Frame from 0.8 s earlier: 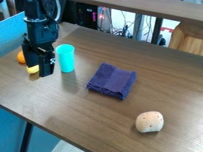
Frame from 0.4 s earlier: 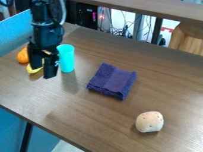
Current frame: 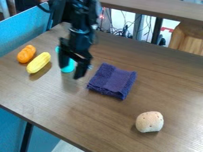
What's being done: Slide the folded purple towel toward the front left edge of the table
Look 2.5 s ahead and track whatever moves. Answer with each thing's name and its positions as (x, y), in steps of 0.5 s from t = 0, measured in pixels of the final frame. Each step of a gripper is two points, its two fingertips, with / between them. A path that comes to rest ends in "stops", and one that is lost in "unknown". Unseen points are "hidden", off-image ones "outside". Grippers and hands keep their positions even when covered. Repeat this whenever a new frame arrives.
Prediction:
folded purple towel: (112, 81) (112, 81) (112, 81) (111, 83) (89, 93) (77, 100)
black robot gripper: (63, 67)/(77, 78) (86, 72)/(102, 81) (96, 76)/(113, 83) (96, 81)/(114, 88) (76, 87)/(92, 96) (63, 94)/(80, 103)

